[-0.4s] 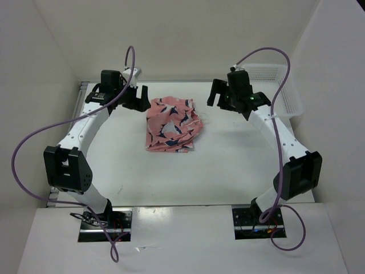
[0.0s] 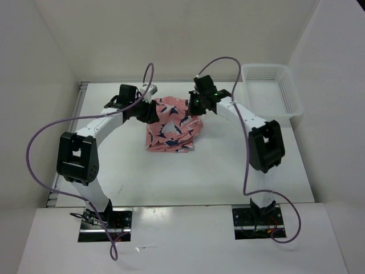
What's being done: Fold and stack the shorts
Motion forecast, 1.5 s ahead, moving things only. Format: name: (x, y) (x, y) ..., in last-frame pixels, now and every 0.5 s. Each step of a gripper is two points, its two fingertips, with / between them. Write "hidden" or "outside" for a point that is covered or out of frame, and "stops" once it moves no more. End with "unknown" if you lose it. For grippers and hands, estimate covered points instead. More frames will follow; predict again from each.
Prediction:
robot's left gripper: (154, 118)/(159, 120) (159, 139)/(163, 141) (154, 131)/(165, 136) (146, 97)/(160, 105)
robot's right gripper: (188, 114)/(188, 114) (183, 115)/(183, 115) (180, 102)/(193, 107) (213, 83)/(232, 88)

